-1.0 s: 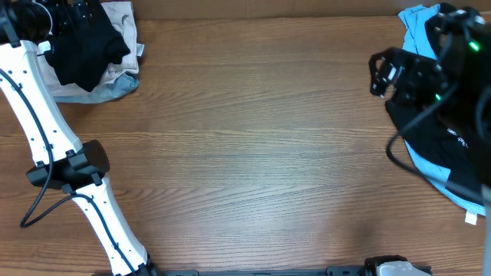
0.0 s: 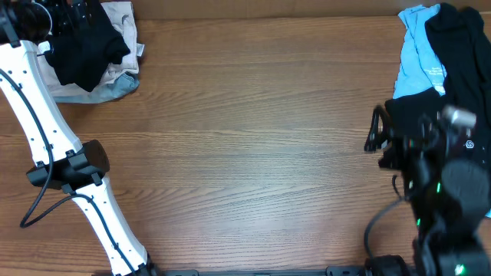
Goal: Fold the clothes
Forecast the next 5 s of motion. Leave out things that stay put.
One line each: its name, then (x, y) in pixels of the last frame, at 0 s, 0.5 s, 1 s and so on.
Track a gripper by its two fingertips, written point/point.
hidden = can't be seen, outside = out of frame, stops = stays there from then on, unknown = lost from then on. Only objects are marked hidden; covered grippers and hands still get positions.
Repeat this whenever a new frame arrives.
robot's left gripper: (57, 21)/(93, 9) (57, 21)/(93, 9) (57, 21)/(93, 9) (57, 21)/(93, 9) (59, 21)/(95, 9) (125, 58)/(165, 53) (146, 109)/(188, 116) (144, 127)/(188, 142) (146, 149)/(188, 162) (143, 158)/(184, 167) (143, 158)/(184, 167)
robot's right gripper: (376, 108)/(420, 117) (370, 143)/(407, 147) (354, 154)/(391, 156) stops

